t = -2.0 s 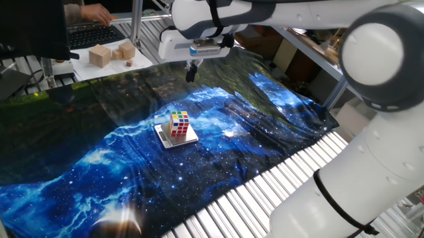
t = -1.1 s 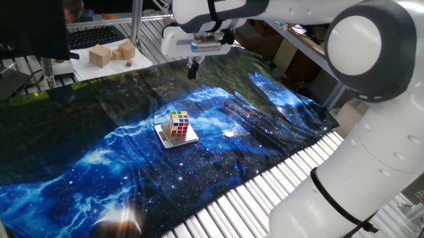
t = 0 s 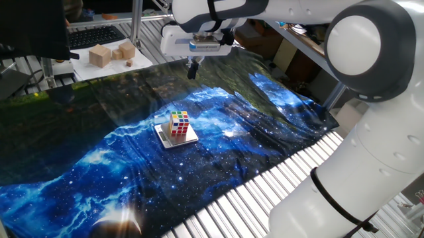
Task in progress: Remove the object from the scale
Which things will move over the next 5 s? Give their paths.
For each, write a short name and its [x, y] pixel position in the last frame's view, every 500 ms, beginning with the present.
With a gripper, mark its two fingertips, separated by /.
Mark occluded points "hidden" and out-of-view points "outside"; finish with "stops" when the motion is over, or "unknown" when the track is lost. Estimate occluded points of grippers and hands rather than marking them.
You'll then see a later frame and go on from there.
gripper: [191, 78]/[191, 78] [190, 79]/[190, 79] [190, 79]/[190, 79] [190, 79]/[190, 79] [189, 84]/[189, 84] [186, 91]/[186, 91] [184, 93]/[184, 93] [179, 100]/[179, 100] [178, 106]/[178, 106] [178, 109]/[178, 109] [178, 111]/[178, 111]

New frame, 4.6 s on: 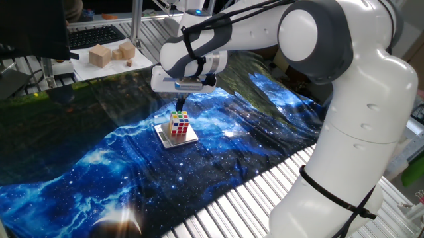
gripper: [178, 110]/[178, 110] [178, 111]/[178, 111] [178, 111]/[178, 111] [178, 111]/[178, 111] [178, 111]/[178, 111] [189, 112]/[166, 112] [189, 115]/[166, 115] [189, 119]/[166, 119] [189, 122]/[166, 123] stops

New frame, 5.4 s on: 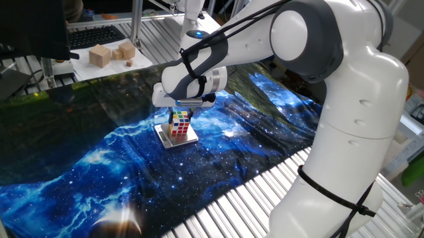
Rubik's cube: [180, 123] [179, 123] [178, 124] [178, 126] [177, 127] [177, 128] [178, 129] [184, 134] [189, 139] [191, 144] [190, 152]
gripper: [190, 123]/[167, 123] [186, 123]/[171, 123] [184, 124]/[169, 124] [184, 126]/[169, 126] [184, 128]/[168, 128] [184, 129]/[168, 128] [184, 129]/[168, 128] [188, 132]/[172, 132] [195, 140]/[180, 140] [197, 145]/[182, 145] [196, 152]/[181, 153]

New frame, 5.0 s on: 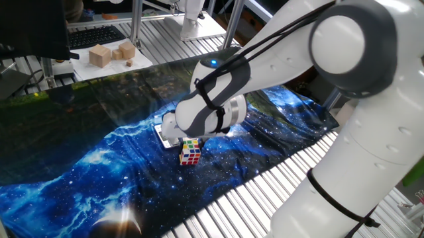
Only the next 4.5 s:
gripper: [196, 152]/[181, 153] [196, 155]/[181, 155] [196, 155]/[180, 156] [196, 155]/[180, 156] [200, 155]/[176, 156] [201, 154]/[177, 155] [204, 149]/[179, 151] [206, 146]/[180, 147] [205, 131]/[179, 133] [204, 121]/[179, 124]

